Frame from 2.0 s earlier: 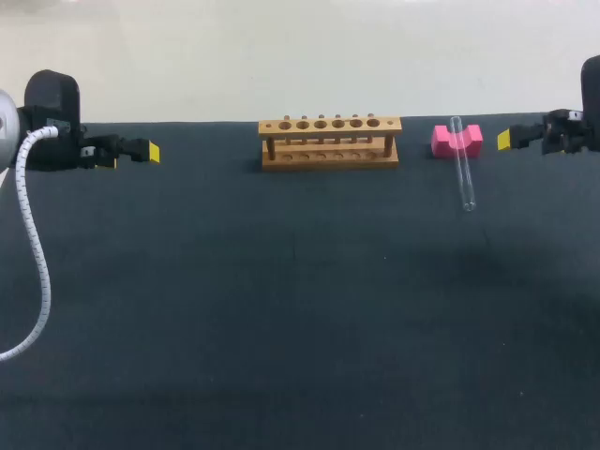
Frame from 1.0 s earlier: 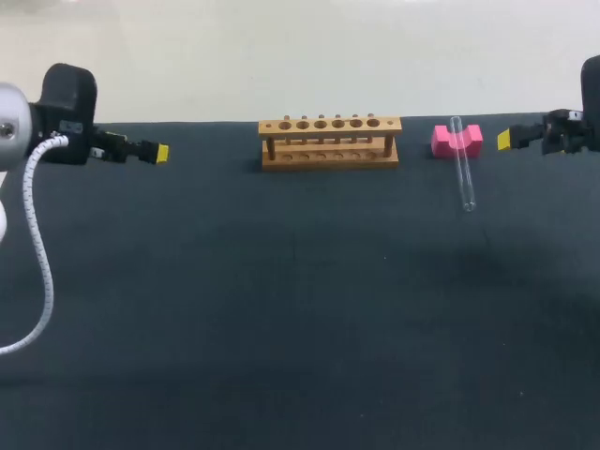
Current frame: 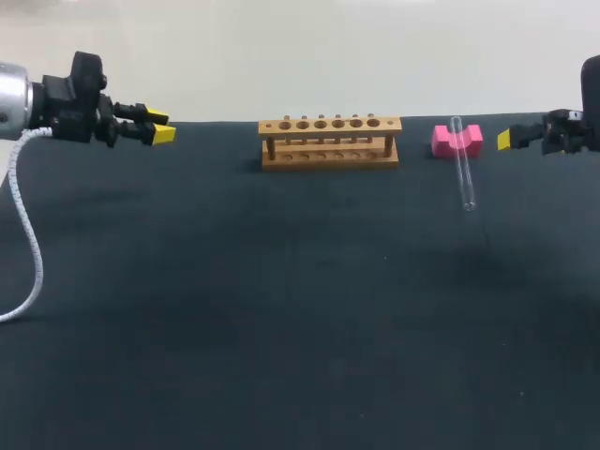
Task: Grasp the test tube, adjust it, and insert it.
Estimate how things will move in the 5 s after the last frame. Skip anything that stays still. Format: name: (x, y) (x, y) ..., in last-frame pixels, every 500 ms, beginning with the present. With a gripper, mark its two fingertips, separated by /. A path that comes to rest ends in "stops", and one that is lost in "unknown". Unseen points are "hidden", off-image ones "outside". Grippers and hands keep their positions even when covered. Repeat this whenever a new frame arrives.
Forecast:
robot's left gripper: (163, 124)/(168, 135) (182, 116)/(191, 145) (201, 119)/(207, 148) stops
robot's right gripper: (502, 146)/(544, 150) (502, 146)/(544, 150) (502, 146)/(544, 150) (502, 146)/(544, 150) (502, 146)/(544, 150) (499, 146)/(544, 149) (471, 149)/(520, 148) (468, 149)/(516, 148) (465, 154)/(514, 152) (460, 154)/(510, 158) (458, 158)/(509, 159)

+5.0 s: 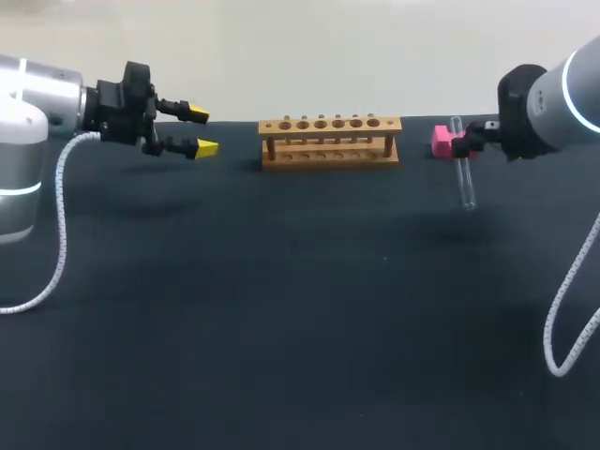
robot's right gripper: (458, 158)/(509, 159) (451, 154)/(503, 146) (443, 163)/(494, 143) (448, 157)/(502, 143) (446, 156)/(500, 146) (446, 156)/(499, 145) (442, 162)/(494, 151) (436, 158)/(487, 153) (439, 165)/(489, 164) stops

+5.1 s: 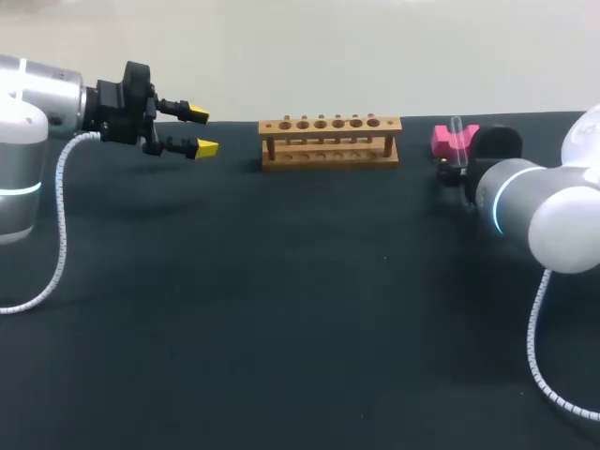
clear glass test tube: (462, 163) (463, 163) (464, 162) (465, 158) (466, 148) (466, 133) (452, 125) (424, 119) (408, 118) (398, 127) (379, 136)
robot's right gripper: (445, 167)/(485, 167) (447, 169)/(480, 170) (458, 170)/(471, 170) (459, 169)/(471, 169) (460, 155)/(471, 157) (461, 141)/(473, 142) (447, 133)/(460, 134) (415, 129)/(427, 130) (399, 128)/(412, 130) (400, 130)/(412, 132) (366, 148)/(378, 149)

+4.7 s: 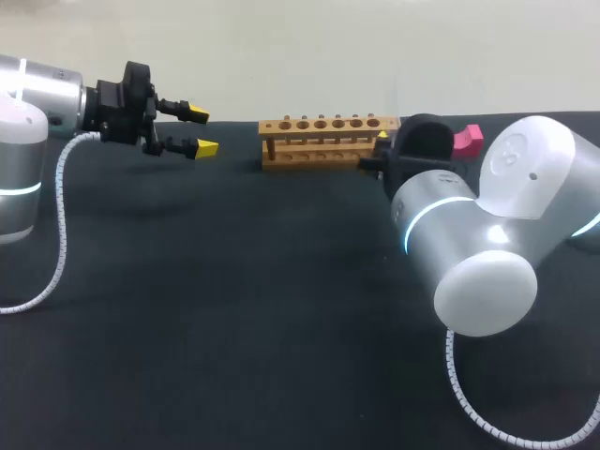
clear glass test tube: (393, 130) (370, 140) (362, 142) (362, 145) (360, 147) (357, 148) (357, 150) (359, 152) (362, 153) (363, 151) (362, 134)
robot's right gripper: (387, 139)/(399, 140) (362, 151)/(374, 151) (355, 152)/(366, 152) (353, 154)/(364, 154) (350, 161)/(361, 162) (345, 162)/(356, 163) (345, 163)/(356, 163) (350, 168)/(361, 168) (352, 171)/(362, 171) (354, 171)/(364, 171) (350, 155)/(361, 156)

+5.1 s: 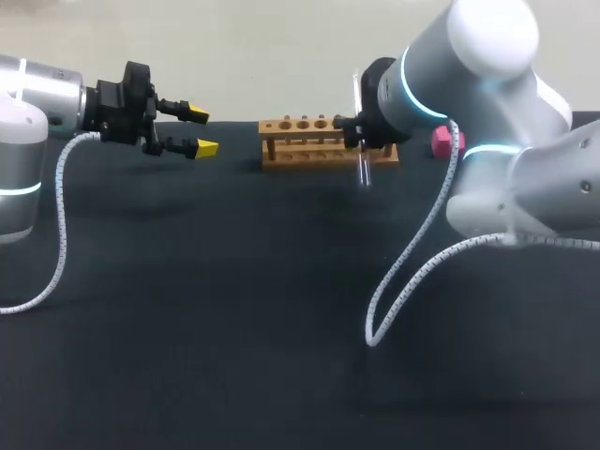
clear glass test tube: (362, 129) (369, 118) (380, 122) (392, 126) (395, 128) (397, 130) (398, 131) (397, 131) (394, 132) (377, 139) (367, 140)
robot's right gripper: (351, 149)/(362, 150) (359, 139)/(371, 140) (367, 139)/(379, 140) (379, 143)/(392, 144) (387, 142)/(400, 144) (387, 143)/(400, 145) (387, 143)/(400, 145) (387, 143)/(400, 145) (382, 146)/(395, 148) (368, 153)/(380, 153) (356, 155)/(367, 156)

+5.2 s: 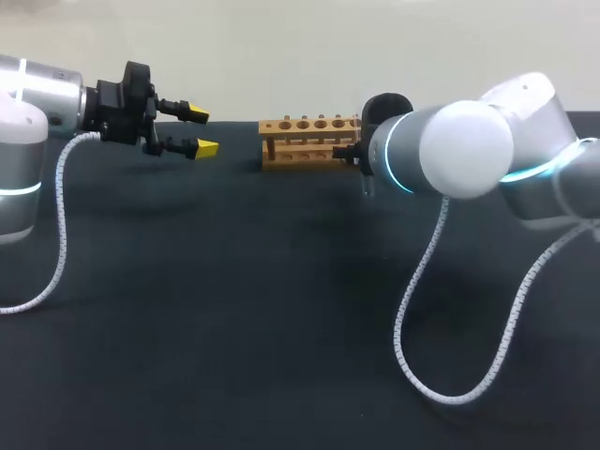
clear glass test tube: (363, 141) (362, 144) (362, 148) (363, 145) (369, 134) (378, 121) (382, 118) (383, 118) (382, 107) (376, 89) (367, 71)
robot's right gripper: (355, 157)/(366, 157) (354, 162)/(365, 162) (353, 167)/(364, 168) (354, 167)/(365, 167) (357, 154)/(368, 155) (366, 136)/(379, 137) (370, 134)/(382, 135) (370, 135)/(382, 136) (373, 124)/(386, 125) (370, 96)/(383, 97) (362, 75)/(375, 76)

